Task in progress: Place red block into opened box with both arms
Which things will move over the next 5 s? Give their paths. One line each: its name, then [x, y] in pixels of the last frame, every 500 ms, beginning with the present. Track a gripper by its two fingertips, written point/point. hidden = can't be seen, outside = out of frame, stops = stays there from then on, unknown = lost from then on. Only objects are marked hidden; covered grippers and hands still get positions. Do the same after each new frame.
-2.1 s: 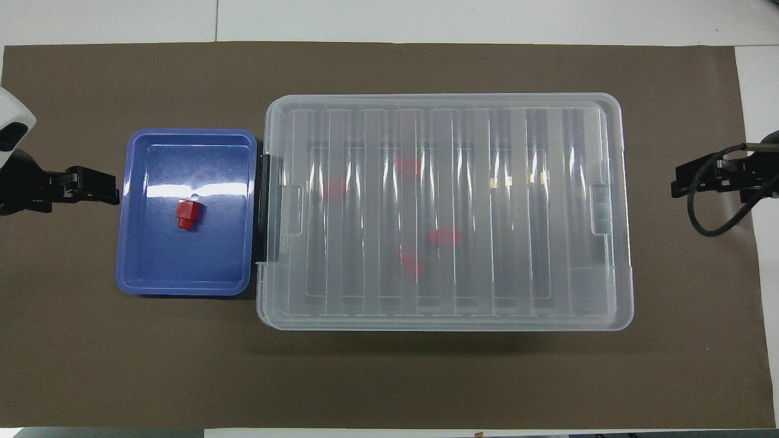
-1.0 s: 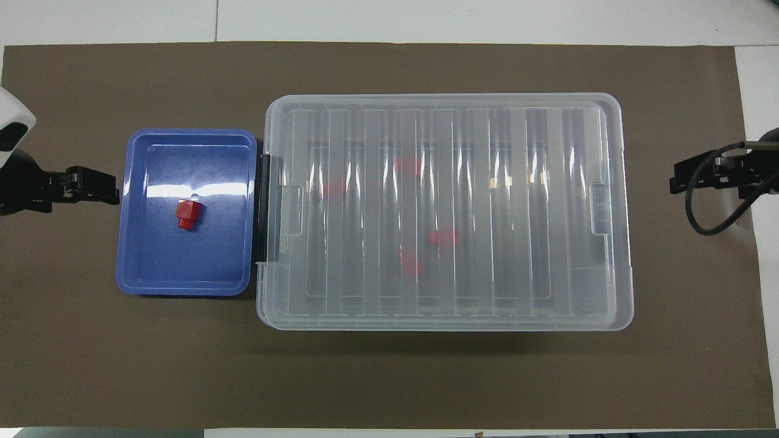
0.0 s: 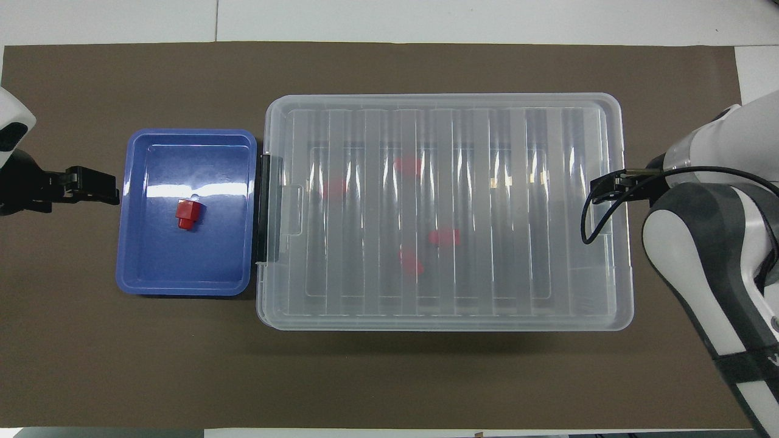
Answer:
red block: [187, 214] [187, 214] [187, 214] [187, 214] [187, 214] [188, 215] [185, 218] [157, 206] [225, 206] [296, 216] [331, 225]
clear ribbed plastic lid: [447, 212] [447, 212] [457, 211] [476, 211] [501, 212] [525, 213] [538, 214] [551, 215] [564, 215] stops
robot's left gripper: [109, 194]/[45, 203] [109, 194]/[45, 203] [120, 188]/[59, 196] [167, 191]/[117, 198] [195, 198]/[158, 203] [195, 209]/[179, 211] [193, 212]/[177, 214] [159, 196]/[140, 198] [230, 189]/[210, 192] [326, 214]/[307, 218] [349, 216]/[332, 220]
robot's right gripper: [651, 201]/[599, 198] [649, 207]/[597, 207] [670, 206]/[619, 208] [692, 204]/[642, 207] [720, 201]/[669, 206] [742, 202]/[691, 208] [756, 204]/[706, 211] [774, 205]/[723, 213] outside/[739, 218] stops

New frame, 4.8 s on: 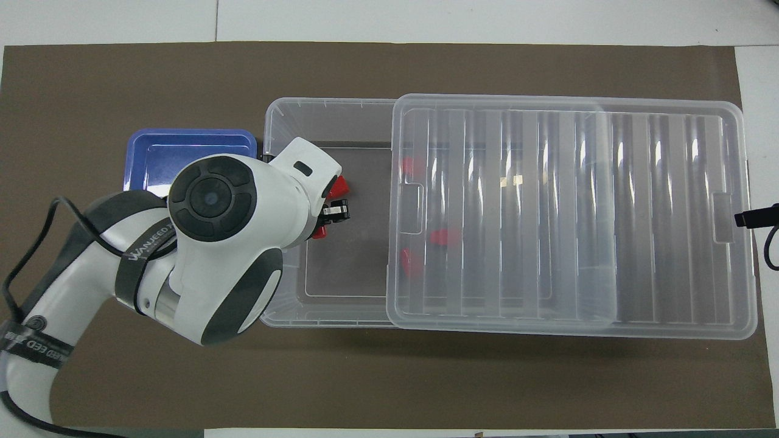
red block: [318, 223] [345, 227] [349, 244] [344, 248] stops
robot's left gripper: [343, 216]/[325, 220] [351, 221]/[334, 225] [351, 239]/[334, 243] [356, 227]/[313, 237] [332, 215]/[282, 229] [270, 214]/[214, 227] [167, 182]/[109, 190] [121, 159]/[60, 167] [117, 169]/[55, 176] stops
robot's right gripper: outside/[742, 218] outside/[748, 213] [778, 185]/[720, 193] [761, 188]/[701, 192] [757, 184]/[696, 188] [757, 184]/[696, 188] [758, 185]/[696, 188] [757, 184]/[696, 188] [757, 184]/[696, 188] [763, 176]/[719, 182] [763, 200]/[762, 200]

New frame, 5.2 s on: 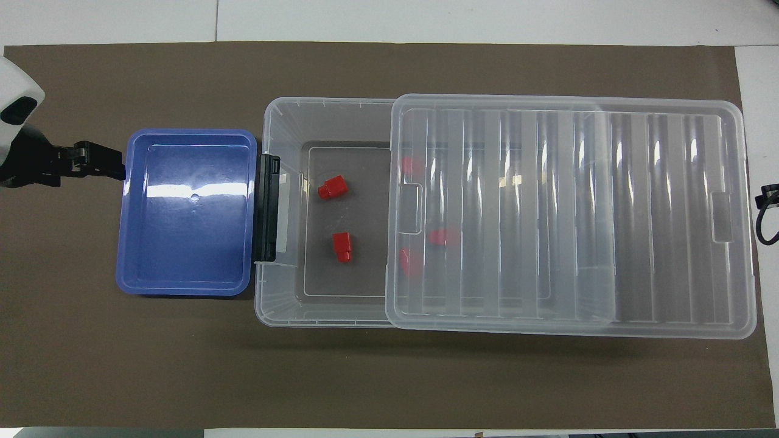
clear ribbed plastic lid: [570, 215] [570, 215] [557, 215] [539, 213] [508, 212] [494, 213] [480, 212] [470, 212] [463, 212] [459, 213] [456, 213]
robot's right gripper: [764, 202]/[764, 203] [757, 207]/[757, 207] [739, 205]/[739, 205] [712, 200]/[712, 200] [688, 201]/[687, 201] [675, 204]/[674, 204] [659, 204]/[659, 204] [648, 204]/[648, 204] [643, 204]/[642, 204] [640, 204]/[640, 204] [635, 204]/[635, 204]

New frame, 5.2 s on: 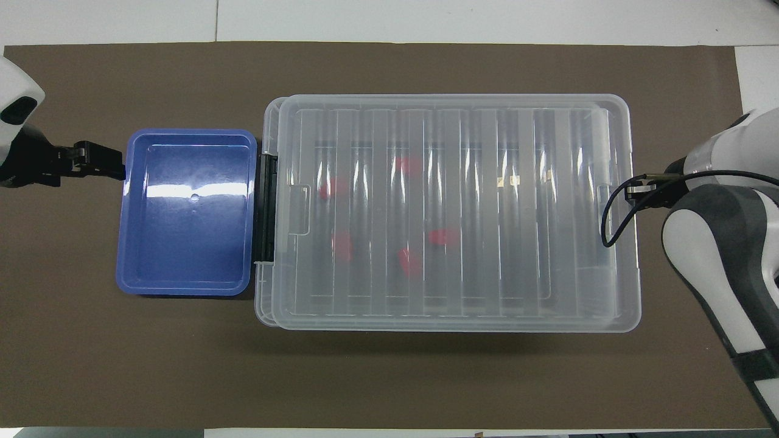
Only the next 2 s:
robot's right gripper: [636, 204]/[636, 204] [682, 196]/[681, 196] [738, 201]/[702, 200] [766, 195]/[700, 192] [765, 196]/[699, 193]

